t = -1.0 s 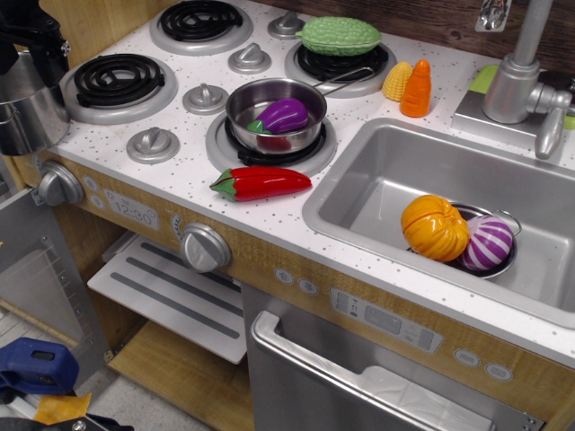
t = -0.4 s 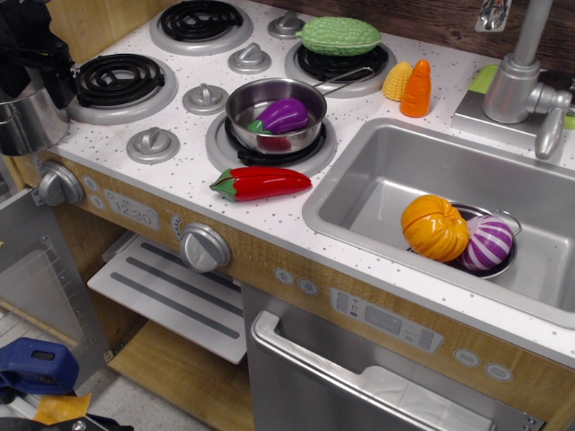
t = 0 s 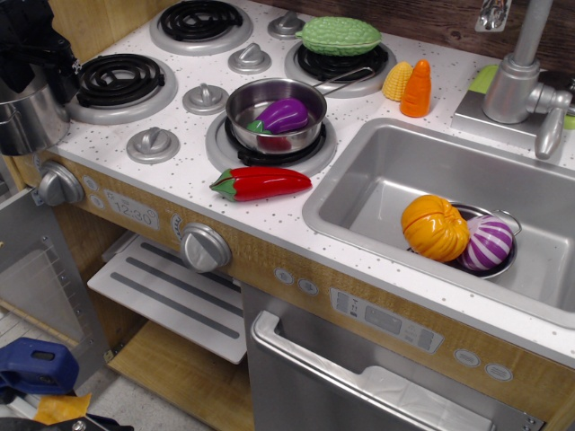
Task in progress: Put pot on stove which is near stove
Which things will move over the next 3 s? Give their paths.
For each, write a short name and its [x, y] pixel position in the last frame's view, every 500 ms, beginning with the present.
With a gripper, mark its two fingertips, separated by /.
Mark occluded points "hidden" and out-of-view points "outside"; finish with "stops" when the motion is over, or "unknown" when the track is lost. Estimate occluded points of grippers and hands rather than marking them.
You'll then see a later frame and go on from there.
stainless steel pot: [21, 104] [21, 104] [20, 102] [16, 99] [13, 84] [27, 73] [60, 55]
black robot gripper: [18, 91]/[65, 102] [30, 105]/[60, 114] [44, 113]/[53, 117] [40, 109]/[49, 113] [38, 93]/[47, 97] [56, 83]/[65, 86] [92, 65]/[101, 66]

